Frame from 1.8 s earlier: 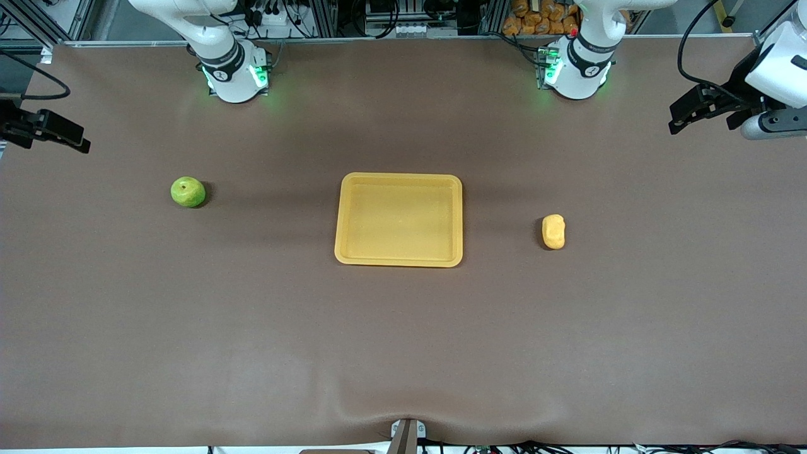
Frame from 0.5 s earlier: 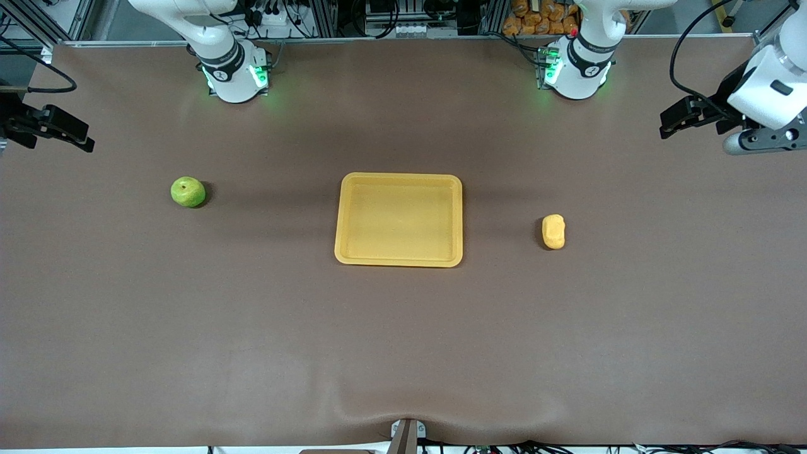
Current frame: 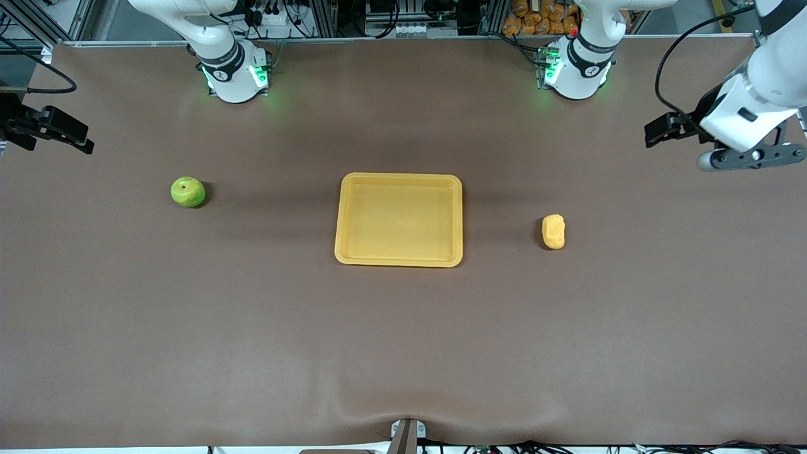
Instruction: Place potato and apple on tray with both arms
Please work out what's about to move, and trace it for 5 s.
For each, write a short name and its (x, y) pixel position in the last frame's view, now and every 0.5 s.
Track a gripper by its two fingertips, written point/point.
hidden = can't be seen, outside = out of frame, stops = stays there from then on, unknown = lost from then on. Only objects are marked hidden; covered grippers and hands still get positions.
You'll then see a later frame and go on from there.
robot's left gripper: (652, 147)/(702, 142) (617, 173)/(663, 170) (595, 189)/(637, 188) (579, 206)/(617, 206) (560, 220)/(595, 220) (543, 229)/(576, 230) (540, 230)/(570, 231) (544, 231)/(572, 232) (545, 231)/(569, 232) stops
robot's right gripper: (38, 146)/(91, 149) (52, 158)/(103, 161) (71, 176)/(119, 179) (81, 188)/(127, 192) (83, 199)/(125, 206) (100, 198)/(139, 205) (118, 193)/(154, 200) (134, 196)/(168, 202) (148, 198)/(180, 204) (155, 194)/(186, 201) (162, 192)/(192, 198)

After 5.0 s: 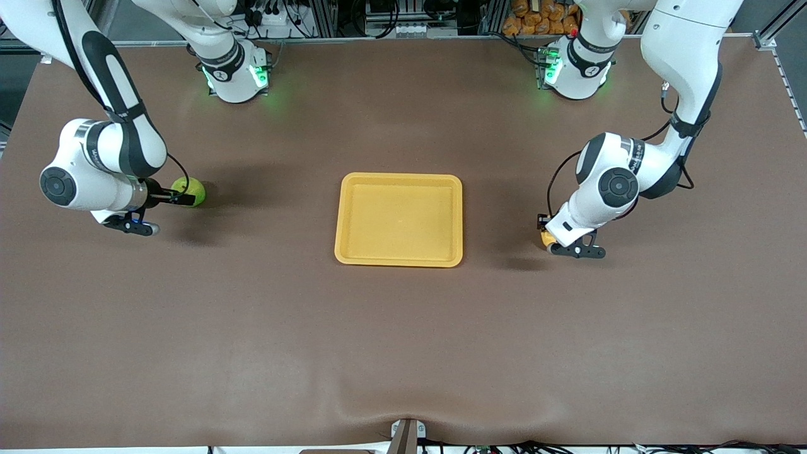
green apple: (188, 192) (188, 192) (188, 192) (186, 192) (185, 192) (182, 195) (178, 203) (181, 211) (205, 214) (243, 211) (276, 208)
yellow potato: (552, 232) (547, 235) (537, 236) (514, 234) (491, 233) (478, 232) hidden (444, 226) stops
robot's left gripper: (546, 232)/(564, 233) (542, 234)/(560, 235) (532, 236)/(550, 239) (511, 235)/(530, 238) (484, 230)/(503, 234) (461, 229)/(480, 233) (440, 224)/(459, 227) (436, 224)/(454, 226) (437, 225)/(455, 227) (432, 225)/(456, 227) (428, 232)/(461, 234)
robot's right gripper: (162, 192)/(192, 198) (167, 191)/(196, 198) (172, 193)/(195, 198) (172, 193)/(196, 198) (169, 191)/(193, 196) (165, 196)/(189, 201) (160, 204)/(185, 209) (164, 213)/(189, 219) (191, 215)/(216, 223) (227, 210)/(250, 221) (262, 207)/(283, 219)

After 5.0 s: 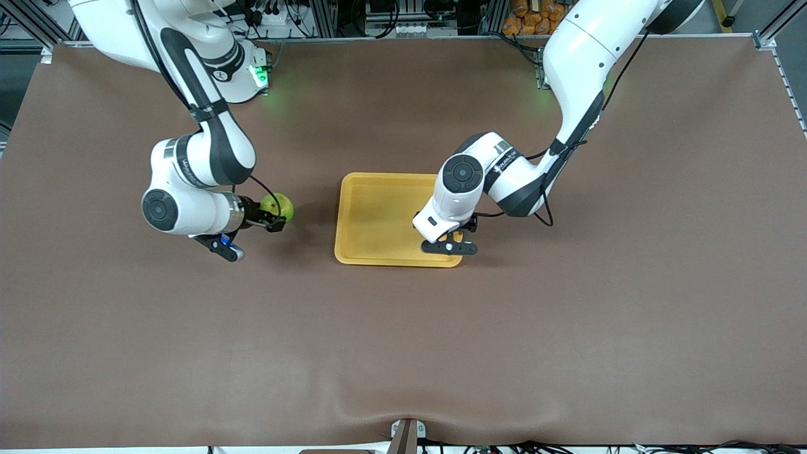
green apple: (276, 208) (299, 210) (327, 209) (351, 208) (362, 208) stops
robot's left gripper: (428, 232)/(461, 234) (453, 237)/(490, 235) (493, 237)/(533, 235) (562, 235)/(606, 232) (624, 225)/(673, 221) (672, 207)/(724, 202) (685, 187)/(742, 181) (694, 181)/(752, 176) (717, 159)/(776, 154) (710, 151)/(768, 146) (708, 143)/(765, 139)
robot's right gripper: (262, 207)/(283, 219) (280, 206)/(302, 221) (309, 207)/(330, 223) (345, 201)/(364, 218) (351, 204)/(370, 220) (349, 203)/(372, 224) (341, 201)/(366, 223) (318, 220)/(345, 244) (267, 225)/(295, 252) (216, 223)/(249, 247) (164, 214)/(202, 232)

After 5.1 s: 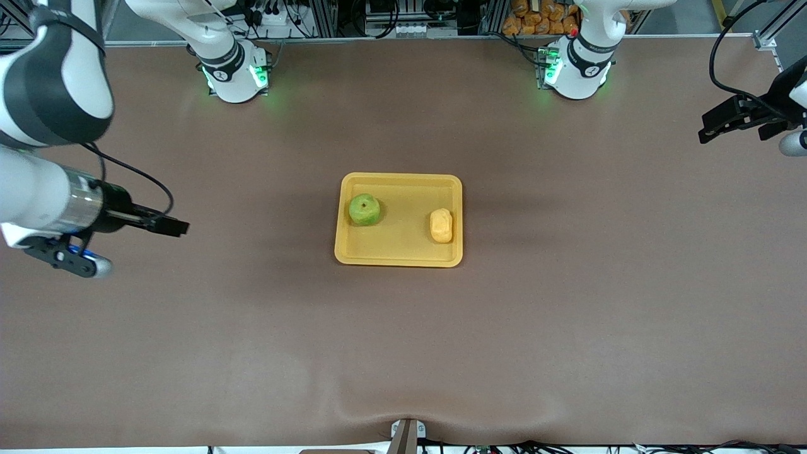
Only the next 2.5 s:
robot's left gripper: (706, 143)/(764, 138) (698, 139)/(754, 136) (697, 134)/(753, 131) (700, 121)/(757, 118) stops
robot's right gripper: (146, 212)/(186, 227) (94, 193)/(138, 202) (57, 164)/(106, 168) (41, 151)/(92, 148) (39, 146)/(91, 141) (33, 144)/(86, 140)

